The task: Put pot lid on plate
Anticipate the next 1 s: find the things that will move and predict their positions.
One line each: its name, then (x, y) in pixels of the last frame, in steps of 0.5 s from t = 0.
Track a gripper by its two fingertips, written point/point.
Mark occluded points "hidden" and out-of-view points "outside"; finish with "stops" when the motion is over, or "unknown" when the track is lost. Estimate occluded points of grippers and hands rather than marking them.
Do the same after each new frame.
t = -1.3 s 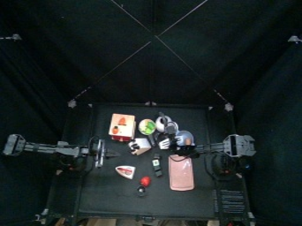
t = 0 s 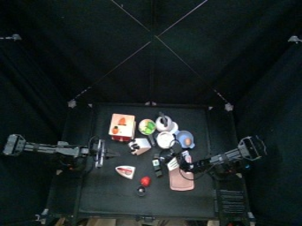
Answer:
black pot lid: (167, 157) (179, 170) (180, 171)
right gripper: (165, 157)/(165, 160) (177, 170)/(178, 173) (178, 170)/(179, 173)

